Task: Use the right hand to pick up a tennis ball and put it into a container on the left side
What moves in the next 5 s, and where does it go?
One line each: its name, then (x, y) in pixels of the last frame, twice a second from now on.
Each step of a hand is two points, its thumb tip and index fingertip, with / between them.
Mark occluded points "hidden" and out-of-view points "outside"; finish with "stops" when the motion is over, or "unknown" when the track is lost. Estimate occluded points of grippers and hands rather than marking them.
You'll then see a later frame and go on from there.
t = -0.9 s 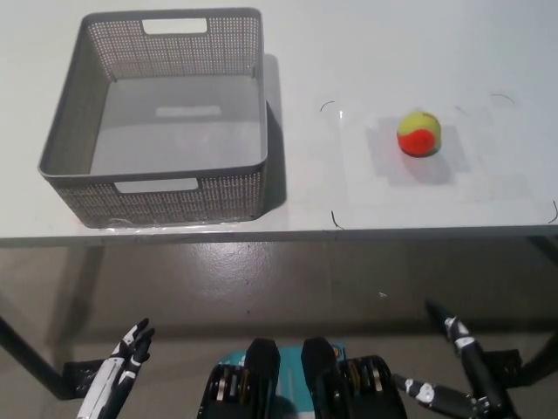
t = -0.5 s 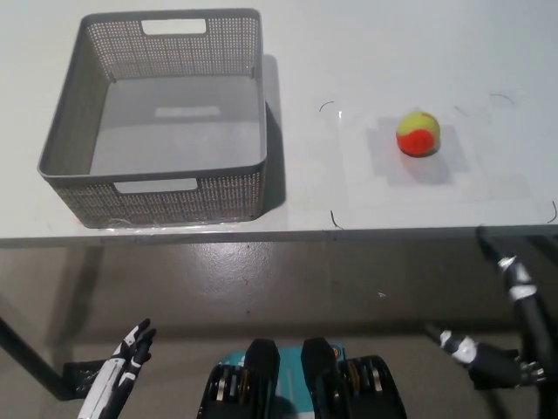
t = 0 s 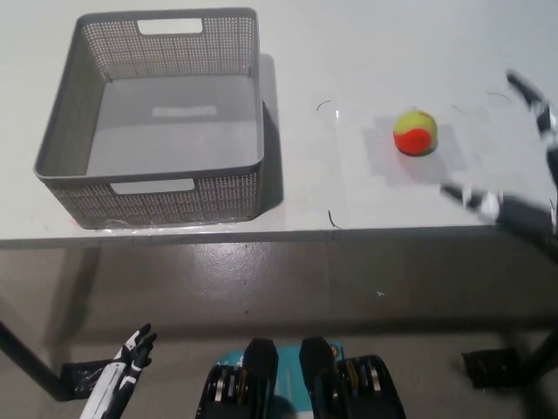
yellow and orange tennis ball: (420, 132) (420, 132) (420, 132) (420, 132) (420, 132) (420, 132) (420, 132) (420, 130) (417, 103) (398, 57) (312, 4)
left robot hand: (151, 345)/(149, 324) (153, 345)/(152, 325) (153, 345)/(152, 325) (153, 347)/(152, 325) (152, 350)/(152, 326) (151, 352)/(152, 326) (151, 355)/(153, 327) (157, 356)/(153, 327) (166, 358)/(153, 327) stops
right robot hand: (440, 187)/(508, 74) (403, 72)/(465, 0) (400, 86)/(442, 20) (398, 109)/(428, 48) (395, 137)/(422, 79) (390, 152)/(416, 96) (397, 163)/(416, 108) (413, 156)/(419, 107) (408, 128)/(420, 81) (384, 81)/(403, 33) (298, 31)/(317, 0)

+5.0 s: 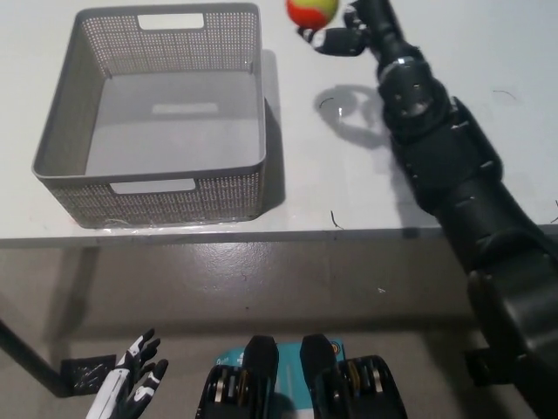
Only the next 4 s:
yellow and orange tennis ball: (312, 4) (205, 44) (165, 76) (172, 132) (175, 141) (172, 140) stops
left robot hand: (167, 361)/(153, 330) (167, 363)/(154, 334) (169, 365)/(158, 336) (171, 366)/(161, 335) (172, 366)/(162, 334) (171, 366)/(161, 337) (168, 366)/(161, 339) (165, 367)/(161, 342) (157, 355)/(162, 330)
right robot hand: (298, 31)/(317, 0) (199, 73)/(202, 20) (162, 107)/(161, 47) (159, 110)/(169, 24) (171, 51)/(210, 3) (259, 37)/(321, 0) (357, 137)/(428, 31) (402, 287)/(457, 189) (400, 357)/(445, 279)

